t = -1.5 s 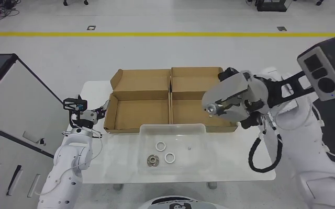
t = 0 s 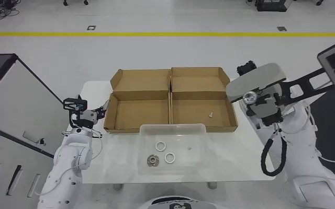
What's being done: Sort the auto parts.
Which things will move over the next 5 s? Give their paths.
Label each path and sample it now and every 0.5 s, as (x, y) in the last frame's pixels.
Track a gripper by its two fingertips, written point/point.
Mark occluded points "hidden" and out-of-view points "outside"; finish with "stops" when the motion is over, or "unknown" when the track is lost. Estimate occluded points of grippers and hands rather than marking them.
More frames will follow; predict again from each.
small silver bolt: (250, 98) (234, 84) (218, 71) hidden hidden hidden hidden (200, 116) stops
robot's right gripper: (248, 89)/(248, 88) (213, 68)/(213, 68) (216, 68)/(217, 67) (219, 68)/(219, 68) (209, 87)/(209, 86) (203, 102)/(203, 102) (202, 110)/(202, 109) (200, 114)/(200, 114) (201, 115)/(201, 115) (200, 120)/(201, 107) (203, 111)/(204, 85)

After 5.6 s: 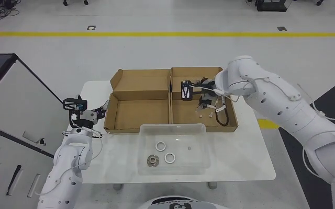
robot's right gripper: (197, 113)/(196, 82) (195, 140)/(191, 106) (199, 156)/(192, 123) (197, 161)/(189, 129) (196, 164)/(189, 134) (194, 161)/(189, 138) (191, 156)/(187, 141) (190, 155)/(188, 140) (191, 155)/(188, 142) (190, 152)/(189, 143) (190, 147)/(190, 147)

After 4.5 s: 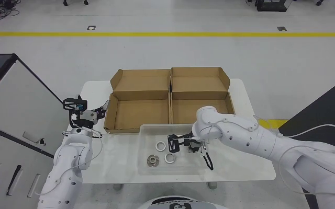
small silver bolt: hidden hidden hidden hidden (186, 100) (194, 70) (233, 47) (209, 64) (238, 74) (278, 62) (208, 90)
robot's right gripper: (190, 152)/(189, 143) (190, 147)/(190, 147) (188, 138)/(188, 138) (186, 123)/(186, 123) (187, 98)/(187, 97) (193, 66)/(193, 65) (232, 39)/(232, 38) (208, 56)/(208, 55) (229, 71)/(228, 70) (268, 56)/(267, 55) (206, 83)/(205, 82)

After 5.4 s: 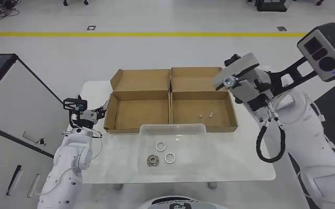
small silver bolt: (230, 82) (260, 64) (220, 79) (246, 72) (247, 71) (231, 69) (219, 67) (221, 78) hidden hidden hidden
robot's right gripper: (226, 75)/(225, 74) (253, 59)/(252, 58) (217, 72)/(217, 72) (250, 64)/(249, 63) (250, 64)/(249, 63) (217, 66)/(216, 66) (215, 63)/(215, 62) (222, 76)/(222, 76) (225, 92)/(225, 92) (218, 92)/(218, 92) (220, 94)/(220, 94)

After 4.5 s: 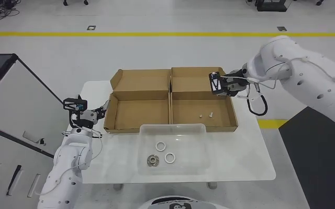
robot's right gripper: (218, 92)/(218, 92) (220, 94)/(220, 94) (211, 101)/(211, 101) (203, 106)/(203, 106) (200, 109)/(200, 109) (199, 111)/(199, 110) (199, 111)/(199, 110) (199, 117)/(199, 100) (199, 116)/(199, 92) (197, 113)/(197, 89) (190, 108)/(188, 82)

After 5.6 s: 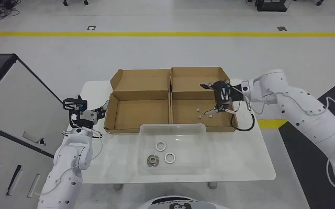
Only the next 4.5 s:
robot's left gripper: (76, 97)/(110, 101) (76, 97)/(110, 101) (76, 97)/(110, 101) (88, 84)/(122, 99) (117, 84)/(138, 114) (139, 84)/(147, 117) (155, 98)/(157, 133) (158, 115)/(156, 150) (164, 120)/(163, 154) (167, 125)/(167, 158)
robot's right gripper: (205, 116)/(202, 83) (229, 123)/(226, 86) stops

